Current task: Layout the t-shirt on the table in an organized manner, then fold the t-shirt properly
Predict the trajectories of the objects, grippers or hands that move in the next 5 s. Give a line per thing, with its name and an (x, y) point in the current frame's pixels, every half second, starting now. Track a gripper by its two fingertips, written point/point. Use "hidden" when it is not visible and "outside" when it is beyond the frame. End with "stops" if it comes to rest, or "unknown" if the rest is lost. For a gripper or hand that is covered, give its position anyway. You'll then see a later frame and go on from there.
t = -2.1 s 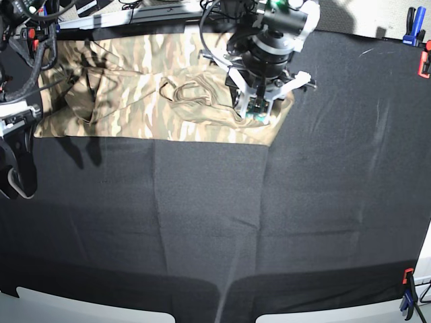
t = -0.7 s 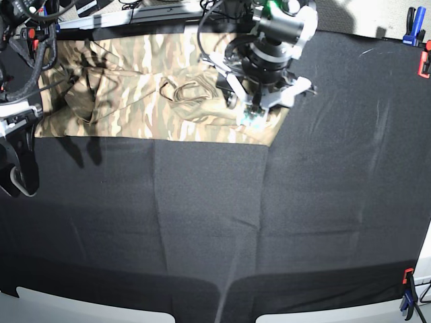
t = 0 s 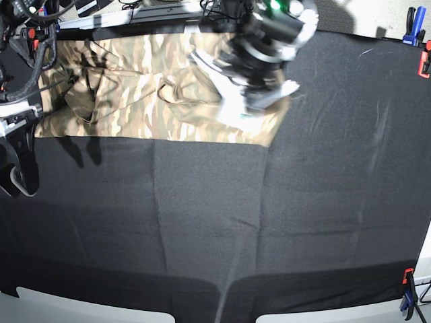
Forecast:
robot's left gripper: (207, 115)/(206, 114) (169, 99)/(168, 98) (161, 125)/(161, 124) (161, 113)/(160, 113) (143, 124)/(129, 111) (178, 152)/(162, 139) (178, 107)/(166, 95) (182, 156)/(165, 142) (186, 161)/(168, 147) (275, 190)/(255, 182) (288, 192)/(268, 186)
robot's right gripper: (37, 189)/(22, 193) (37, 189)/(22, 193) (37, 189)/(22, 193) (37, 189)/(22, 193) (37, 189)/(22, 193) (37, 188)/(22, 193) (33, 185)/(17, 188) (30, 179)/(9, 183) (38, 174)/(4, 180) (35, 165)/(1, 170) (40, 136)/(18, 135)

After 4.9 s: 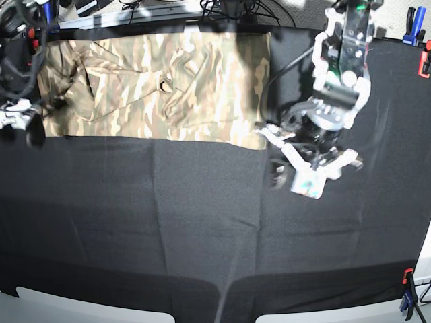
camouflage t-shirt: (157, 88) (157, 88) (157, 88) (157, 88) (159, 88) (162, 88) (165, 89) (157, 103) (121, 154) (118, 173) (128, 169)
robot's left gripper: (293, 191)/(273, 185) (281, 190)/(261, 184) (280, 190)/(261, 184) (280, 190)/(261, 184) (280, 190)/(261, 184) (280, 190)/(261, 184) (280, 188)/(261, 182) (280, 180)/(261, 174) (280, 180)/(261, 174) (276, 179)/(257, 173) (276, 179)/(257, 173)
robot's right gripper: (42, 142)/(17, 142) (23, 119)/(8, 113) (46, 99)/(32, 94) (58, 100)/(43, 96) (86, 90)/(74, 88) (91, 93)/(81, 91) (116, 106)/(107, 103) (101, 125)/(99, 125) (55, 190)/(54, 190) (84, 199)/(82, 199) (123, 179)/(121, 180)

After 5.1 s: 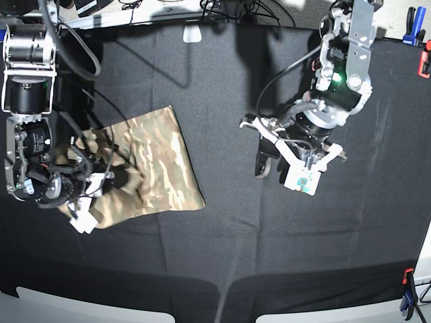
camouflage t-shirt: (131, 169) (135, 173) (140, 168) (146, 166) (153, 163) (156, 161) (156, 162) (160, 165) (174, 174) (197, 174) (220, 174)
robot's left gripper: (276, 179)/(257, 173) (276, 177)/(257, 171) (276, 177)/(257, 171) (276, 177)/(257, 171) (203, 156)/(186, 143) (136, 114)/(123, 101) (164, 135)/(150, 124) (188, 147)/(176, 136) (230, 179)/(219, 168) (266, 202)/(255, 191) (271, 209)/(260, 198)
robot's right gripper: (127, 181)/(125, 182) (145, 199)/(131, 205) (165, 216)/(154, 220) (178, 232)/(167, 236) (137, 266)/(118, 270) (144, 241)/(126, 243) (143, 213)/(126, 214) (138, 206)/(122, 206) (144, 176)/(131, 175) (199, 144)/(186, 146) (242, 128)/(229, 133)

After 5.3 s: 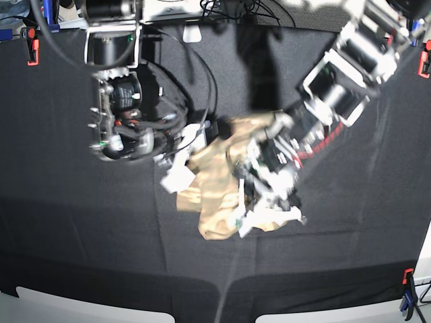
robot's left gripper: (272, 215)/(260, 206) (295, 249)/(280, 240) (328, 229)/(310, 222) (371, 152)/(353, 143) (402, 70)/(385, 62) outside outside outside outside outside outside
robot's right gripper: (216, 146)/(200, 153) (115, 193)/(98, 194) (71, 191)/(57, 189) (73, 135)/(52, 143) (83, 74)/(63, 83) (86, 30)/(67, 40) (90, 16)/(70, 26) outside outside outside (144, 5)/(129, 12)

